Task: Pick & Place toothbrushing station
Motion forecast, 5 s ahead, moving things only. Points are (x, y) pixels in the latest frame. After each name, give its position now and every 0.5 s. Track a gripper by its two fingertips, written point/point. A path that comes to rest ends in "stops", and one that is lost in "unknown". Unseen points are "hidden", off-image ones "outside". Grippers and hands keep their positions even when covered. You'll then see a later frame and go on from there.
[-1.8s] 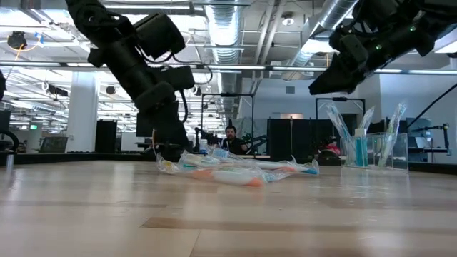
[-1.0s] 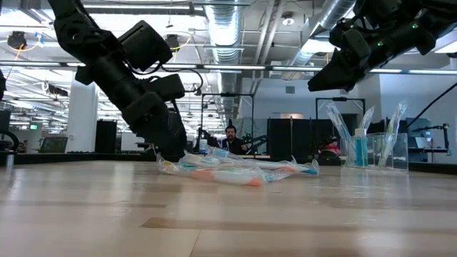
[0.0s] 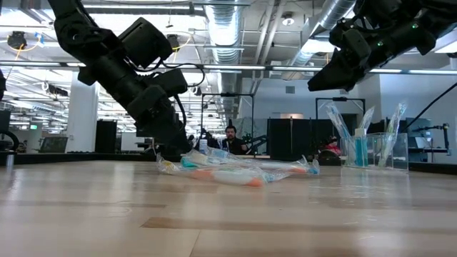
wrapped orange toothbrush: (246, 163) (244, 138) (241, 108) (271, 88) (290, 81) (291, 80) (273, 76) (267, 80) (269, 83) (273, 84) (285, 89)
robot's left gripper: (191, 150)/(191, 150) (199, 92)/(199, 92) (216, 49)/(216, 49) (253, 29)/(253, 29) (274, 20)/(274, 20) (273, 22)/(273, 22) (273, 22)/(273, 22) (273, 23)/(273, 23) (271, 22)/(271, 21) (258, 26)/(259, 24) (250, 39)/(251, 37)
robot's right gripper: (308, 85)/(308, 89) (308, 75)/(307, 80) (308, 56)/(305, 62) (308, 51)/(304, 57) (297, 59)/(294, 65) (294, 43)/(289, 51) (272, 46)/(269, 54) (264, 63)/(264, 63) (264, 63)/(264, 63) (270, 60)/(270, 60) (280, 75)/(280, 75)

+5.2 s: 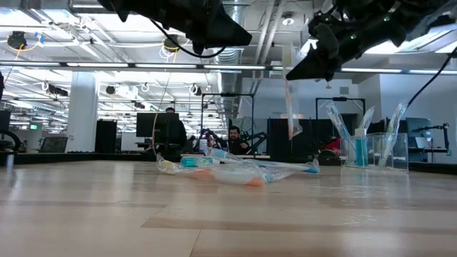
wrapped orange toothbrush: (291, 93) (314, 101) (329, 104) (344, 107) (355, 112) (357, 120) (359, 125) (356, 127) (353, 128) stops
robot's left gripper: (249, 40)/(251, 38) (251, 31)/(252, 29) (251, 31)/(252, 28) (251, 31)/(252, 29) (247, 40)/(249, 38) (248, 38)/(249, 35) (248, 38)/(249, 35) (248, 38)/(249, 35) (248, 38)/(249, 35) (245, 46)/(246, 44) (220, 97)/(221, 96)
robot's right gripper: (287, 78)/(287, 78) (310, 88)/(310, 88) (334, 89)/(334, 89) (349, 91)/(349, 91) (352, 93)/(352, 93) (355, 110)/(355, 110) (357, 119)/(357, 119) (357, 119)/(358, 119) (352, 114)/(359, 115) (344, 103)/(349, 104) (334, 95)/(338, 96)

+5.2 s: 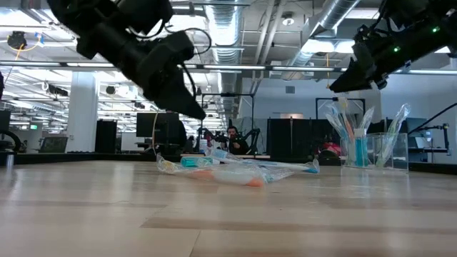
wrapped orange toothbrush: (213, 174) (213, 174) (209, 174) (208, 174) (208, 174) (210, 175) (221, 176) (234, 177) (245, 178) (246, 178) (251, 179)
robot's left gripper: (205, 118)/(205, 117) (178, 144)/(177, 143) (170, 155)/(165, 156) (175, 150)/(169, 154) (166, 158)/(159, 162) (167, 159)/(161, 163) (172, 164)/(167, 166) (174, 157)/(174, 157) (175, 156)/(169, 157) (174, 155)/(166, 156) (178, 167)/(171, 168)
robot's right gripper: (330, 89)/(333, 91) (328, 81)/(330, 84) (328, 79)/(330, 83) (328, 79)/(330, 83) (328, 79)/(330, 83) (328, 79)/(330, 83) (328, 79)/(330, 83) (327, 89)/(328, 92) (319, 91)/(320, 93) stops

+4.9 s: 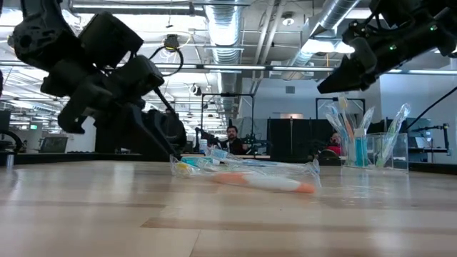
wrapped orange toothbrush: (246, 178) (270, 182) (278, 182) (280, 171) (246, 134) (248, 83) (279, 66) (294, 69) (299, 64) (296, 58) (297, 62)
robot's left gripper: (176, 158)/(169, 159) (192, 175)/(185, 177) (197, 167)/(190, 168) (192, 167)/(192, 167) (210, 81)/(210, 81) (227, 25)/(227, 25) (261, 20)/(261, 20) (286, 12)/(286, 12) (288, 6)/(288, 6) outside (289, 5)/(289, 5)
robot's right gripper: (318, 89)/(319, 91) (318, 89)/(319, 92) (318, 89)/(319, 92) (318, 89)/(319, 92) (317, 88)/(318, 91) (311, 61)/(309, 67) (302, 47)/(298, 55) (306, 33)/(300, 42) (304, 27)/(298, 36) (293, 34)/(288, 42) (289, 36)/(289, 37)

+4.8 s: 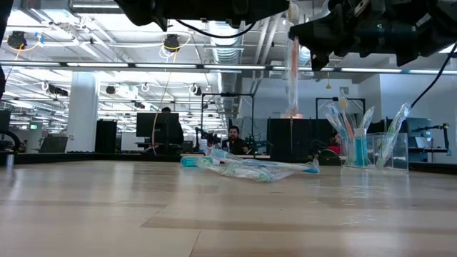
wrapped orange toothbrush: (293, 60) (302, 66) (312, 72) (335, 85) (359, 97) (372, 101) (375, 114) (376, 121) (378, 124) stops
robot's left gripper: (289, 4)/(289, 4) (287, 10)/(287, 9) (278, 37)/(280, 37) (270, 58)/(271, 58) (267, 65)/(268, 65) stops
robot's right gripper: (289, 33)/(288, 35) (290, 35)/(289, 36) (304, 50)/(304, 50) (330, 64)/(330, 64) (356, 74)/(356, 74) (370, 72)/(370, 72) (368, 90)/(368, 90) (367, 100)/(367, 100) (369, 106)/(371, 106) (368, 106)/(371, 106) (366, 97)/(371, 99)

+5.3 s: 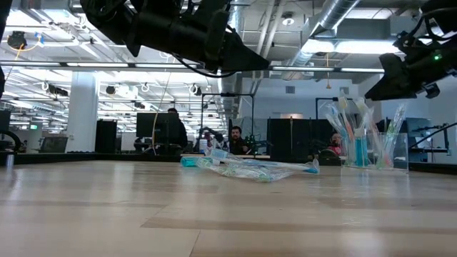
wrapped green toothbrush: (239, 171) (239, 171) (239, 171) (239, 171) (239, 171) (240, 171) (242, 171) (229, 173) (215, 174) (213, 173) (211, 173)
robot's left gripper: (267, 66)/(268, 65) (262, 77)/(263, 76) (246, 113)/(246, 111) (220, 144)/(217, 145) (220, 151)/(216, 155) (224, 154)/(220, 159) (229, 168)/(225, 173) (212, 176)/(205, 179) (202, 164)/(194, 166) (189, 172)/(181, 175) (185, 173)/(181, 175)
robot's right gripper: (367, 97)/(372, 98) (356, 77)/(358, 81) (346, 61)/(347, 65) (339, 52)/(340, 57) stops

